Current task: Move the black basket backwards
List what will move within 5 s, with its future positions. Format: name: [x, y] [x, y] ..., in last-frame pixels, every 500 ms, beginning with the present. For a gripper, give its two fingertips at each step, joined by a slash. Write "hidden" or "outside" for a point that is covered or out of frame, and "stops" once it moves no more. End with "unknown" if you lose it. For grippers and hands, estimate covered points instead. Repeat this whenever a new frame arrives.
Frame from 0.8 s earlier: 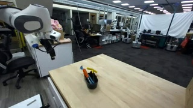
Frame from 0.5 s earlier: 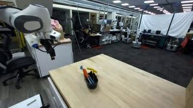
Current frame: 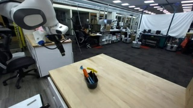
gripper: [64, 55]/[60, 49] [83, 55]/[78, 49] [84, 56]/[79, 49] [88, 55]/[83, 49] [95, 59]/[89, 53] [99, 64]/[94, 58] [103, 69]/[98, 64] [103, 70]/[98, 65] [103, 70]/[98, 65] [103, 71]/[99, 66] [103, 78]/[100, 73]

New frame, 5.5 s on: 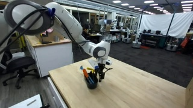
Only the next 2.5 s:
black basket with tools: [91, 81] [88, 82] [84, 83] [81, 84] [78, 85] [75, 87]
gripper: [100, 82]/[96, 76] [96, 84]/[93, 78] [94, 86]/[90, 79] [89, 87]/[84, 80] [85, 89]/[79, 83] [91, 84]/[86, 78]

